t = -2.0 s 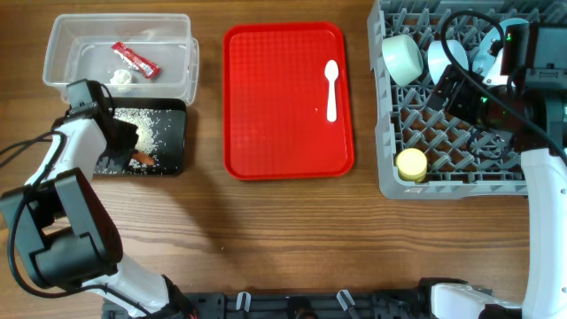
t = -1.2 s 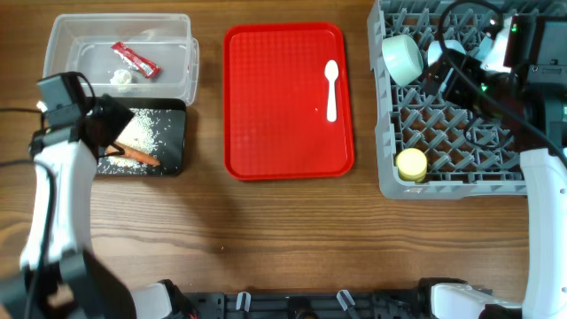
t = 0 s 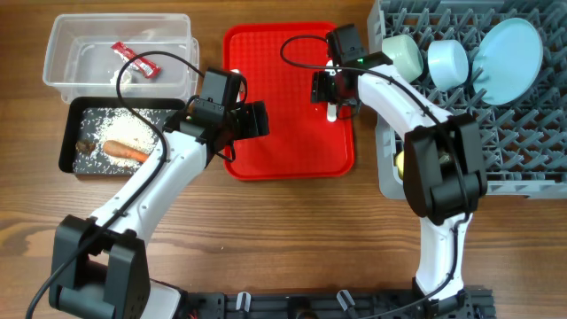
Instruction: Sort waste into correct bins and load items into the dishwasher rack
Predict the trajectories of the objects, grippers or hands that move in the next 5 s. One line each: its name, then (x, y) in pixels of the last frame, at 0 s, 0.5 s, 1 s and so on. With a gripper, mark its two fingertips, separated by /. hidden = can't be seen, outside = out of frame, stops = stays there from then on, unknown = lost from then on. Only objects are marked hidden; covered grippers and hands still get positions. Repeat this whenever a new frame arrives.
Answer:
white plastic spoon: (331, 90) (331, 90) (331, 92) (330, 95) (355, 83) (420, 106) (432, 125) (427, 123) (426, 128) stops
robot's right gripper: (315, 93)/(341, 96) (318, 88)/(335, 89) (326, 90)/(330, 90) (328, 96)/(331, 96) (344, 73)/(348, 73) (447, 96)/(450, 99) (437, 126)/(438, 129) (436, 121)/(436, 125) (439, 99)/(439, 142) (444, 72)/(477, 106) (395, 172)/(439, 175)

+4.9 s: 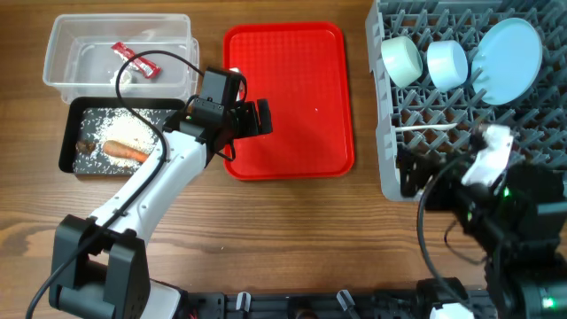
robot's left gripper: (228, 121)/(268, 115) (228, 121)/(268, 115) (228, 121)/(268, 115) (228, 121)/(268, 115) (228, 121)/(268, 115) (228, 121)/(268, 115) (213, 142)/(254, 138) (163, 106)/(213, 103) (128, 154)/(178, 151) (145, 166)/(191, 165) (152, 169)/(198, 169)
robot's right gripper: (399, 153)/(444, 156) (404, 155)/(451, 159) (419, 131)/(475, 125) (399, 164)/(448, 156) (392, 166)/(438, 159) stops

